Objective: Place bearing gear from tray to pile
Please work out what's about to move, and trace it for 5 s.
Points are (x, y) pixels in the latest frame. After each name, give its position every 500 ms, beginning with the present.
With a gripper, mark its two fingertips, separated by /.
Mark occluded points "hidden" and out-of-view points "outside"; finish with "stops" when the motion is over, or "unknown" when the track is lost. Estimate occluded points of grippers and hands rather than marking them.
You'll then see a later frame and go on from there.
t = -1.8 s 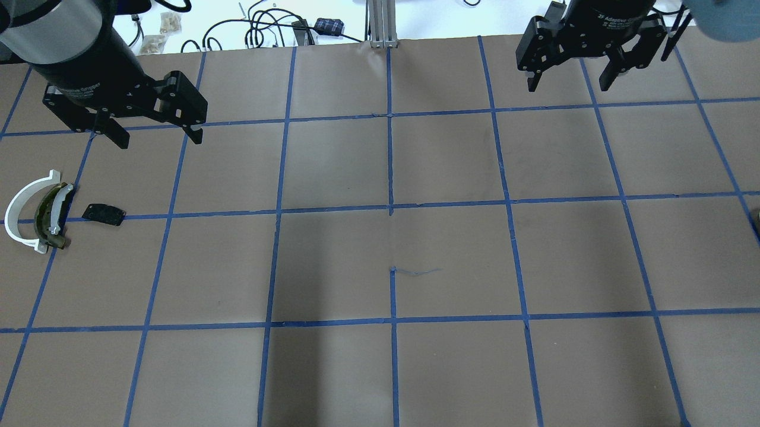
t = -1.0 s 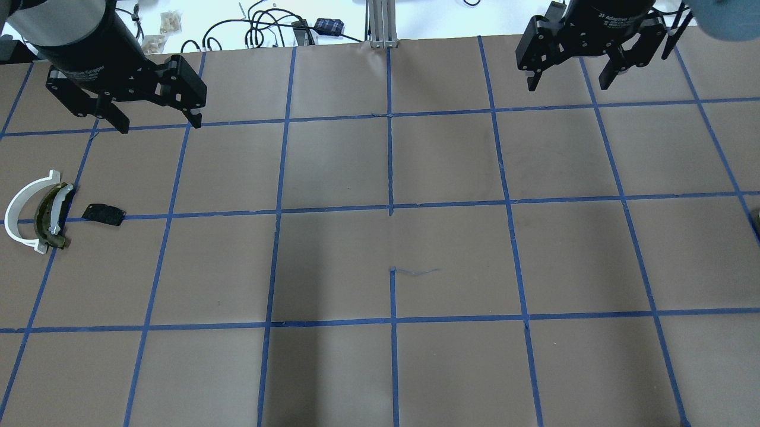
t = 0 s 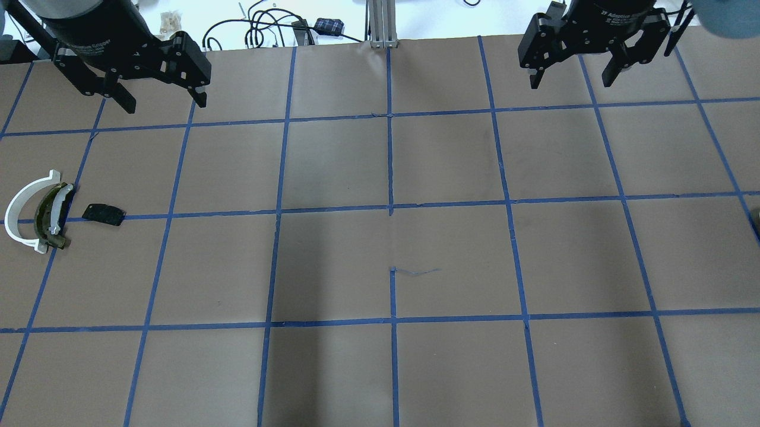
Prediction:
robot's right gripper: (536, 85)/(602, 83) (534, 86)/(601, 84) (595, 84)/(660, 74) (740, 111)/outside outside outside outside outside outside outside outside

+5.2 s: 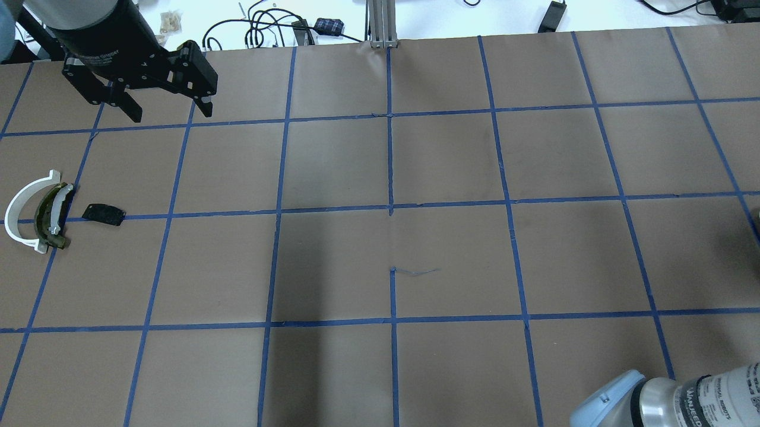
small black bearing gear: hidden hidden hidden (674, 167) (543, 173) (438, 195) (403, 207) (398, 212) stops
robot's left gripper: (142, 117)/(207, 112) (142, 116)/(206, 111) (141, 116)/(206, 111) (140, 117)/(206, 111) (141, 117)/(206, 112) (141, 117)/(206, 112) (147, 121)/(212, 115) (165, 132)/(226, 125) (228, 132)/(282, 125) (339, 168)/(386, 160) (376, 196)/(418, 189)
robot's right gripper: outside outside outside (683, 168)/(695, 165) (536, 174)/(548, 173) (432, 196)/(443, 198) (397, 207)/(409, 210) (416, 181)/(450, 186) (549, 141)/(588, 137) (685, 126)/(726, 112) outside

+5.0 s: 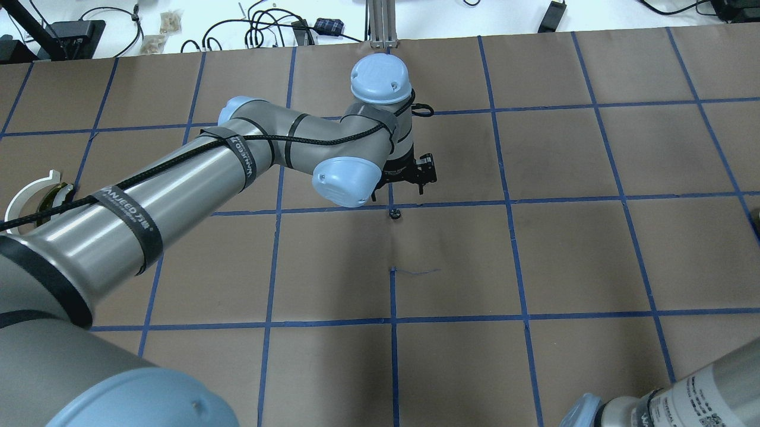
small black bearing gear: (395, 213) (395, 213) (395, 213) (395, 213) (370, 205) (286, 193) (166, 211) (117, 242) (108, 253) (109, 259) (109, 260)
small black bearing gear: hidden hidden hidden hidden hidden hidden hidden hidden hidden (644, 113) (500, 140)
robot's left gripper: (375, 195)/(418, 188) (381, 202)/(419, 196) (376, 218)/(414, 213) (380, 218)/(405, 215) (377, 211)/(391, 209) (280, 189)/(295, 189) (159, 215)/(173, 215) (109, 246)/(123, 246) (104, 254)/(117, 255) (90, 238)/(122, 237) (90, 213)/(132, 211)
robot's right gripper: outside outside outside outside outside outside outside outside outside (659, 113)/(673, 111) (488, 139)/(500, 139)

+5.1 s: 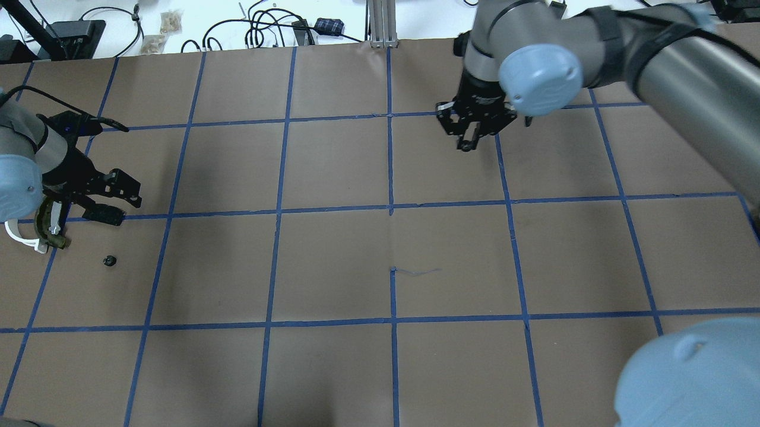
small black bearing gear: (467, 146) (409, 185) (387, 203) (387, 203) (387, 203) (387, 203) (386, 203) (383, 203) (381, 203) (333, 182) (197, 180)
robot's left gripper: (96, 207)/(139, 204) (129, 192)/(173, 187) (181, 189)/(225, 179) (244, 194)/(288, 181) (336, 198)/(376, 186) (359, 192)/(397, 184) (363, 200)/(397, 193) (369, 203)/(392, 198) (373, 202)/(386, 200) (331, 184)/(344, 182) (189, 173)/(204, 172)
robot's right gripper: (459, 148)/(471, 148) (389, 195)/(399, 196) (384, 182)/(412, 187) (469, 113)/(522, 120) (520, 84)/(584, 90) (520, 77)/(586, 80) (514, 67)/(578, 70) (497, 59)/(560, 62) stops

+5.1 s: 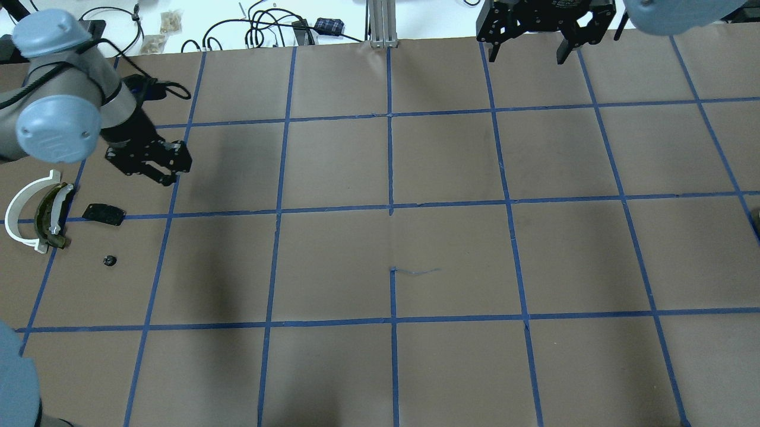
small black bearing gear: (166, 180) (120, 223) (115, 242) (117, 247) (119, 250) stops
robot's left gripper: (166, 181)/(180, 180) (114, 224)/(127, 224) (113, 243)/(126, 242) (115, 248)/(129, 247) (106, 220)/(147, 218) (148, 157)/(200, 152) (170, 115)/(232, 108) (153, 123)/(217, 116) (141, 132)/(207, 127) stops

